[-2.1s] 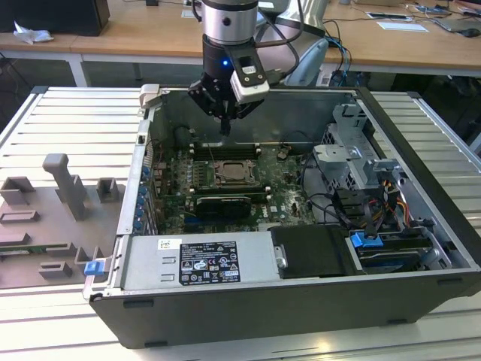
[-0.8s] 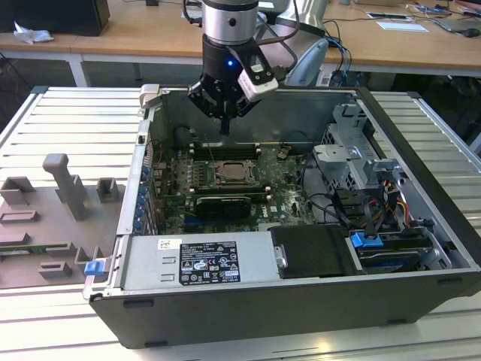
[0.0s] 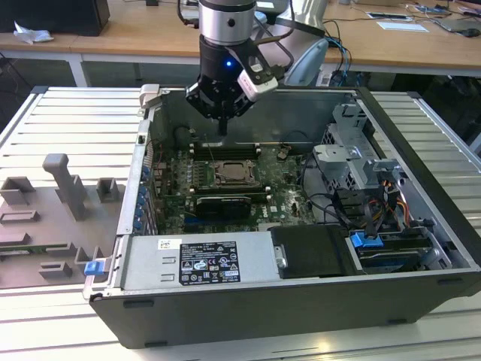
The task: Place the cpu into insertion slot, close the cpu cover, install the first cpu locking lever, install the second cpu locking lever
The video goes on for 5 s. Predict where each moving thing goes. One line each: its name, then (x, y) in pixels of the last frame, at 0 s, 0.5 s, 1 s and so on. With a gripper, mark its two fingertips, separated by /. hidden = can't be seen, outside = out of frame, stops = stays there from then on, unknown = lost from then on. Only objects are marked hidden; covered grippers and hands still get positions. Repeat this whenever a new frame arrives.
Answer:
gripper: (222, 135)/(221, 135) (219, 138)/(219, 138) (218, 142)/(218, 142) (213, 144)/(212, 144) (207, 145)/(207, 145) (203, 146)/(203, 146) (199, 147)/(199, 147) (199, 147)/(199, 147) (199, 142)/(199, 142) (202, 141)/(202, 141) (206, 141)/(206, 141)

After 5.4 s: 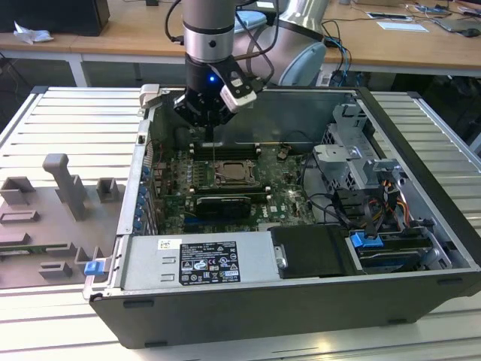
thin metal CPU locking lever: (213, 149) (217, 150) (227, 154) stops
gripper: (209, 141)/(209, 141) (212, 141)/(212, 141) (214, 141)/(214, 141) (217, 141)/(216, 141) (218, 141)/(218, 141) (220, 141)/(220, 141) (221, 141)/(221, 141) (222, 141)/(222, 141) (224, 141)/(224, 141) stops

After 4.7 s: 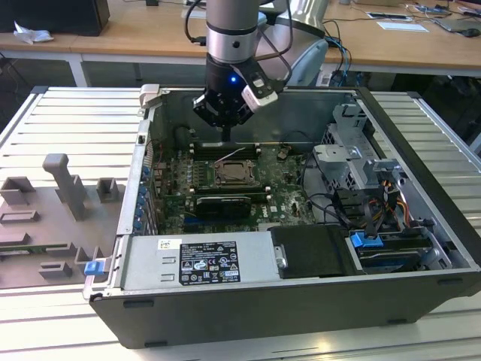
gripper: (226, 141)/(226, 141) (228, 141)/(227, 141) (229, 142)/(229, 142) (230, 141)/(229, 141) (230, 145)/(230, 145) (232, 147)/(231, 147) (234, 149)/(234, 149) (236, 150)/(235, 150) stops

